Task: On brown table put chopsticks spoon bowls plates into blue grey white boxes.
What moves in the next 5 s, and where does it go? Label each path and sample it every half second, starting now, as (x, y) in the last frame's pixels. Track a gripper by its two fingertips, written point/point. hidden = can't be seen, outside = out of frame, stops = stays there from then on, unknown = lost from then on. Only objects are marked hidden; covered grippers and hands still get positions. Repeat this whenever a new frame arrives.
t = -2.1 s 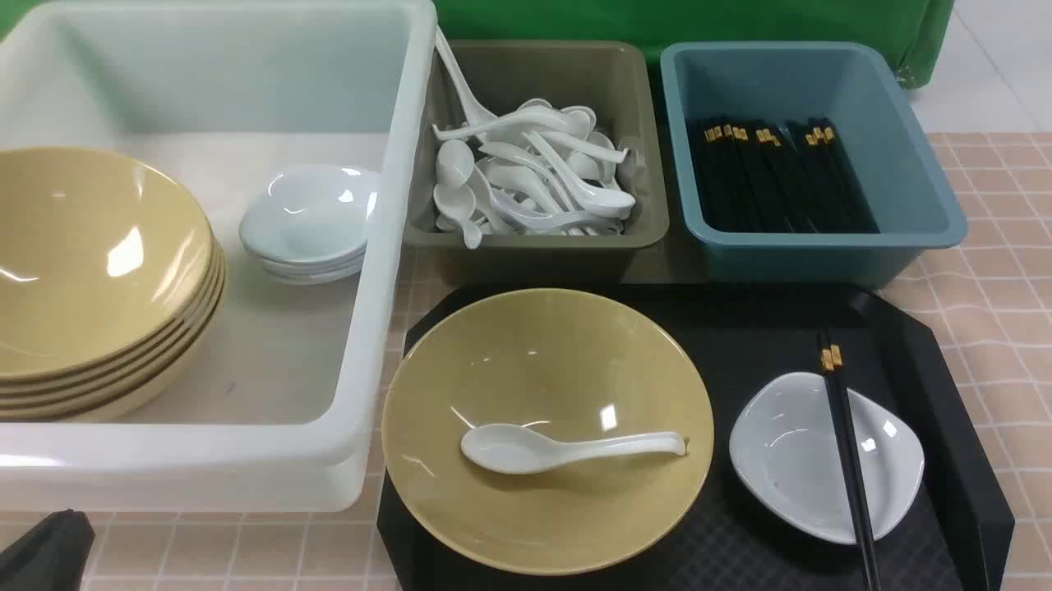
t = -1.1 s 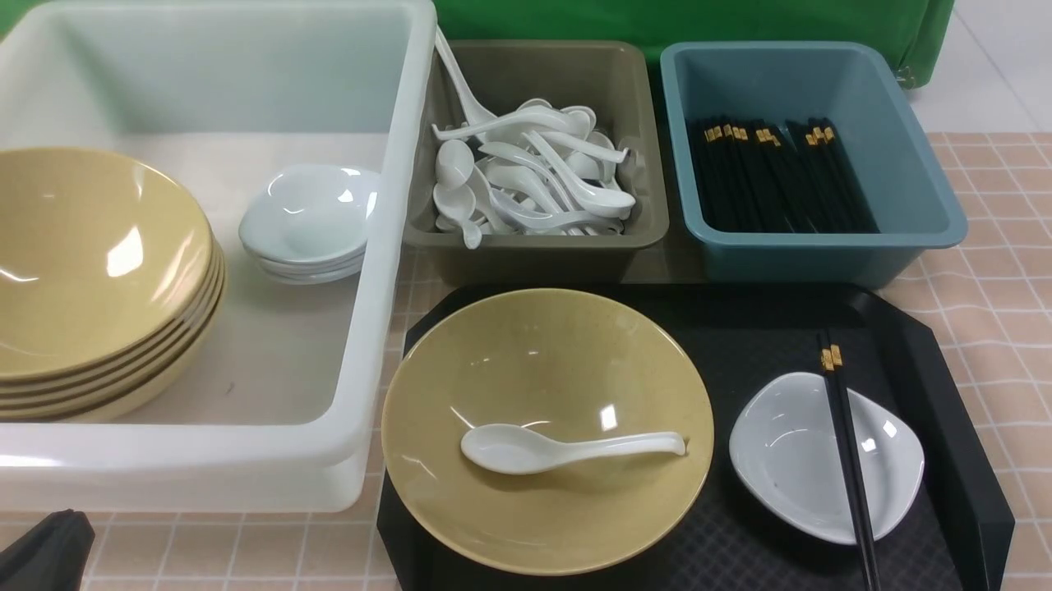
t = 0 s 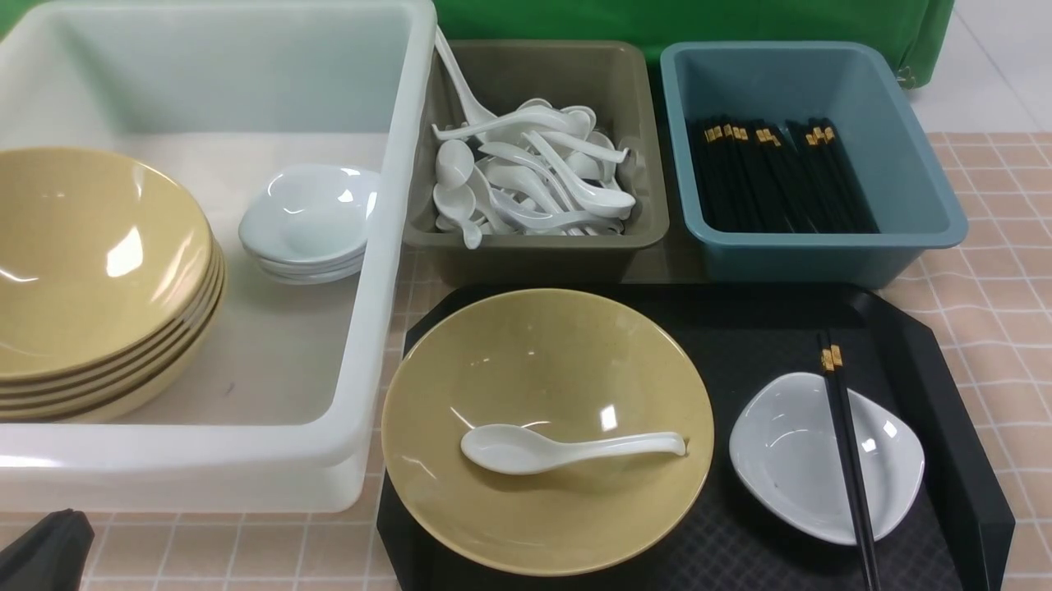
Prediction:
black chopsticks with gold bands: (850, 463) (850, 463) (850, 463) (850, 463) (850, 463) (850, 463) (850, 463) (851, 461) (826, 257) (804, 108) (782, 145)
robot's left gripper: (82, 531)/(82, 531) (126, 486)/(126, 485) (141, 470)/(141, 470) (127, 382)/(128, 382) (283, 399)/(284, 399) (476, 409)/(476, 409) (470, 400)/(471, 401) (465, 395)/(465, 395) (461, 241)/(461, 241) (577, 57)/(577, 57) (570, 70)/(570, 70)
robot's right gripper: outside outside outside outside (1023, 412)/(1029, 409) (843, 443)/(899, 429) (815, 458)/(867, 447) (828, 459)/(848, 455) (808, 267)/(829, 261) (787, 20)/(807, 19) (776, 132)/(807, 131)

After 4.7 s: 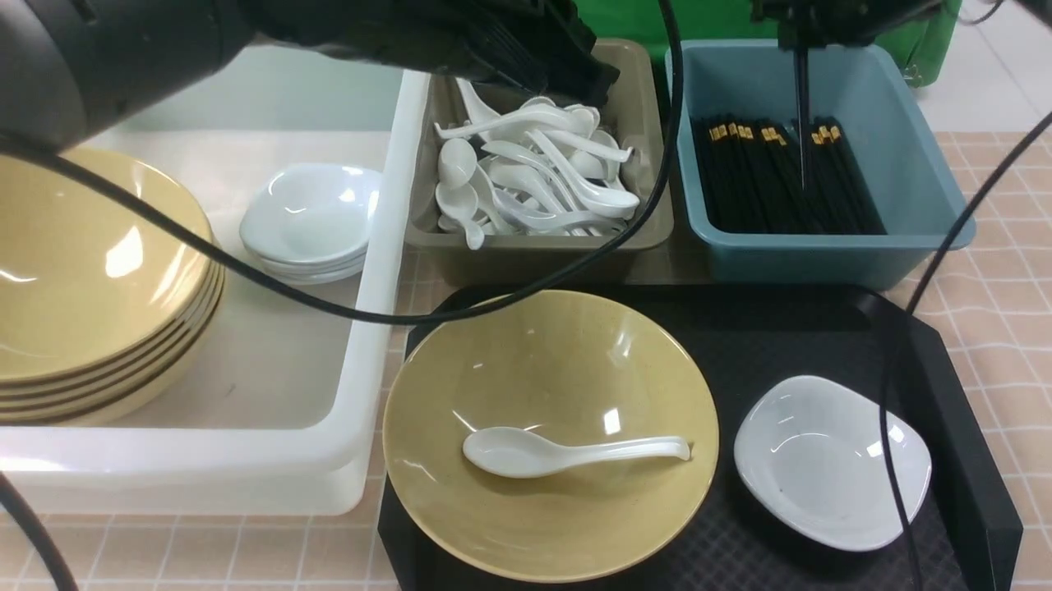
black chopsticks with gold bands: (800, 82) (773, 177) (773, 177) hidden hidden (773, 177) stops
white soup spoon: (570, 451) (570, 451) (570, 451) (570, 451) (570, 451) (557, 337) (554, 230) (551, 145) stops
robot's left gripper: (581, 48)/(581, 49) (498, 46)/(498, 47) (234, 267)/(234, 267) (296, 288)/(296, 288) (303, 283)/(304, 283) (337, 273)/(337, 274) (397, 49)/(398, 49) (408, 113)/(408, 113) (465, 216)/(466, 216) (481, 269)/(509, 293) (500, 308)/(538, 340)
robot's right gripper: (780, 48)/(799, 48) (775, 117)/(814, 110) (624, 158)/(650, 123) (602, 442)/(617, 383) (608, 494)/(610, 435) (596, 362)/(598, 343) (568, 92)/(583, 81) (552, 120)/(607, 92) (699, 53)/(722, 34) (758, 212)/(764, 205) (741, 196)/(746, 189)

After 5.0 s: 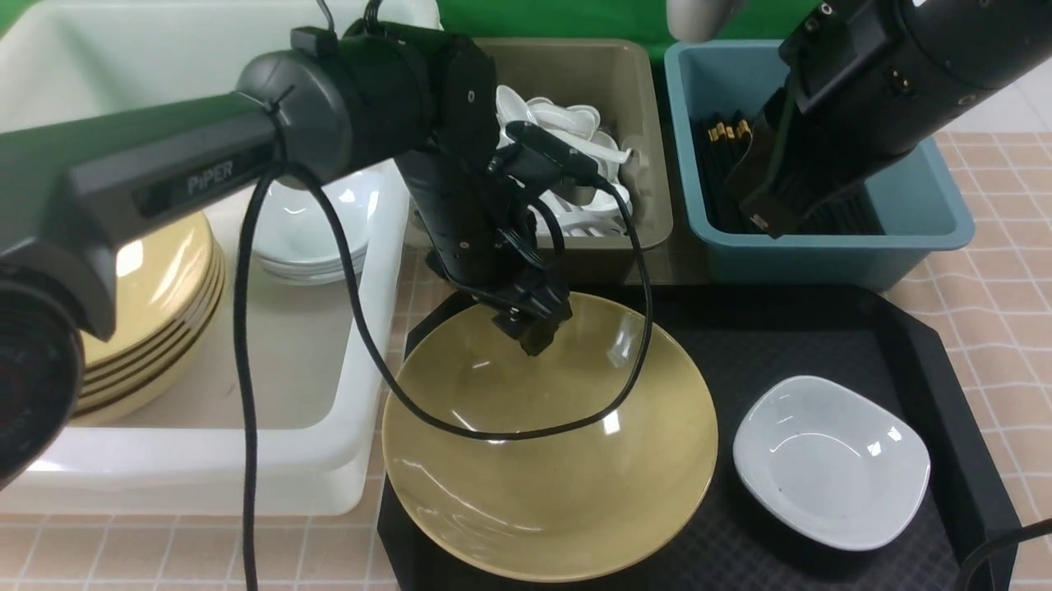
large yellow bowl: (551, 435) (633, 433) (400, 253) (145, 169) (39, 230) (46, 255) stops
small white dish: (832, 461) (832, 461) (834, 462) (835, 463) (835, 463) (835, 463) (835, 463) (835, 463) (835, 463) (836, 464) (781, 381)
robot's left gripper: (500, 308)/(538, 340) (540, 349)/(545, 352) (437, 192)/(438, 192) outside outside outside (42, 121)/(79, 118) (595, 264)/(596, 265) (751, 373)/(775, 396) (735, 415)/(791, 459) (782, 451)/(786, 454)
robot's right gripper: (741, 196)/(746, 189) (740, 198)/(747, 189) (635, 157)/(640, 144) (443, 195)/(445, 185) (450, 208)/(452, 198) (461, 220)/(462, 210) (570, 147)/(574, 139) (845, 192)/(852, 185) (1007, 313)/(1017, 305) (1035, 345)/(1047, 335) (1024, 329)/(1038, 318)

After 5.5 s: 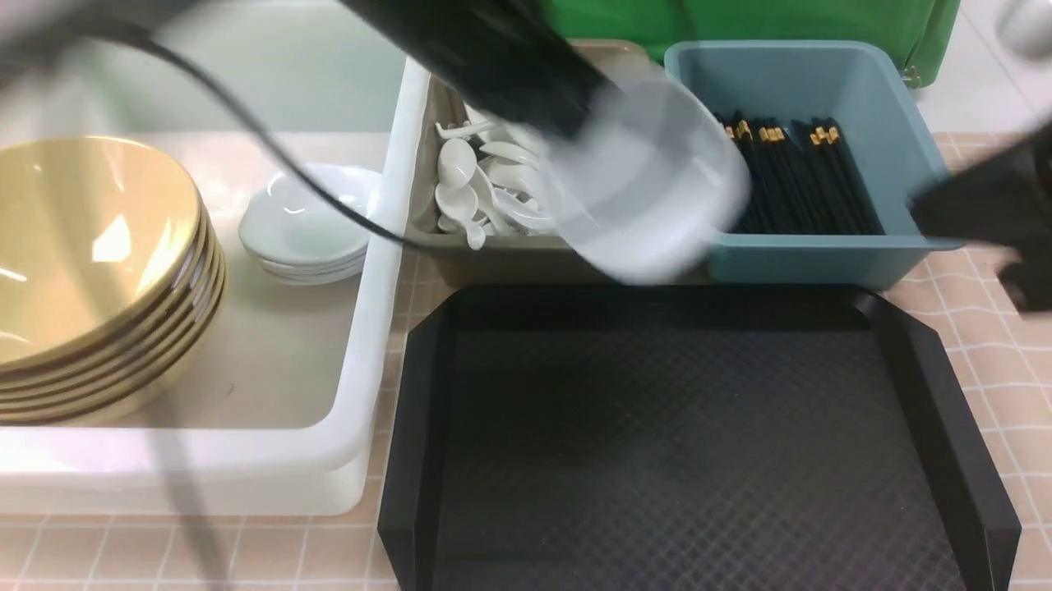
small white dish: (641, 172) (301, 60) (307, 120) (312, 179) (309, 200) (305, 209) stops
robot's left gripper: (561, 114)/(561, 114) (241, 37)/(242, 37) (259, 153)/(259, 153) (272, 163)/(312, 173) (169, 4)/(225, 17) outside outside outside outside stops
robot's right gripper: (910, 213)/(921, 201) (470, 136)/(474, 128) (445, 118)/(448, 110) (452, 128)/(455, 120) (482, 132)/(485, 123) (704, 117)/(708, 107) (916, 223)/(923, 211) outside (1036, 328)/(1045, 309) outside outside

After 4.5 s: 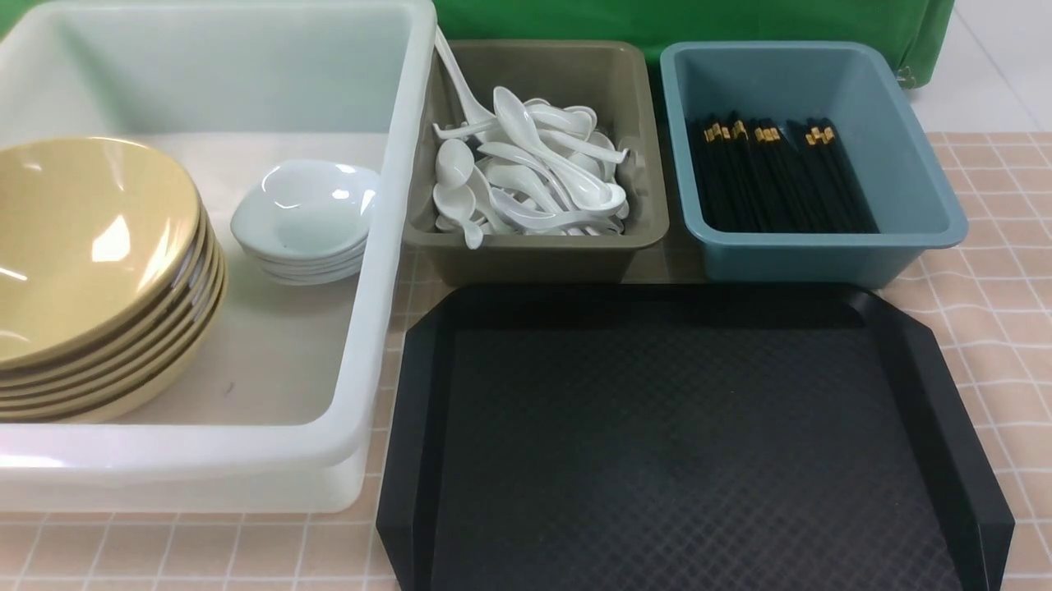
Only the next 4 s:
robot's left gripper: outside outside outside outside outside (27, 487)/(27, 487) (77, 530)/(77, 530) stops

